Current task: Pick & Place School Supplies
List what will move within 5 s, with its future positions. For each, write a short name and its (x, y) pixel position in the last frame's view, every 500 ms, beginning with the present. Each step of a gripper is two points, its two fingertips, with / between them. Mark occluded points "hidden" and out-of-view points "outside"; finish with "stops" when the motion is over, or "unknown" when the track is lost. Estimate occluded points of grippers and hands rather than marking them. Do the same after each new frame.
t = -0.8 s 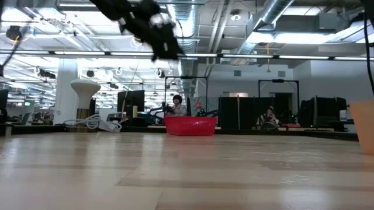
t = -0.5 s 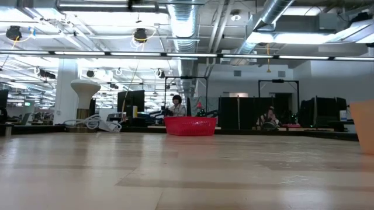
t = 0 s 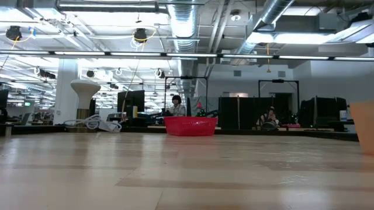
robot's left gripper: outside outside outside outside (98, 15)/(93, 4) (103, 34)/(98, 24) (110, 57)/(108, 48) (112, 69)/(111, 61) (113, 72)/(112, 63) (108, 53)/(104, 42) (95, 29)/(86, 15)
robot's right gripper: outside outside outside outside (318, 6)/(305, 22) (307, 47)/(294, 63) (301, 68)/(291, 81) (301, 71)/(291, 83) (301, 71)/(291, 83) (302, 77)/(291, 87) (301, 75)/(292, 89)

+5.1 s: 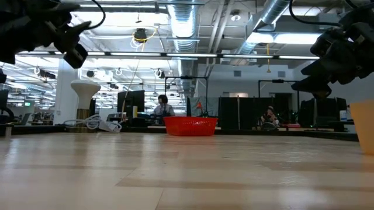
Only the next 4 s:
robot's left gripper: (92, 26)/(83, 12) (90, 23)/(80, 15) (90, 35)/(80, 29) (82, 13)/(70, 5) (81, 2)/outside stops

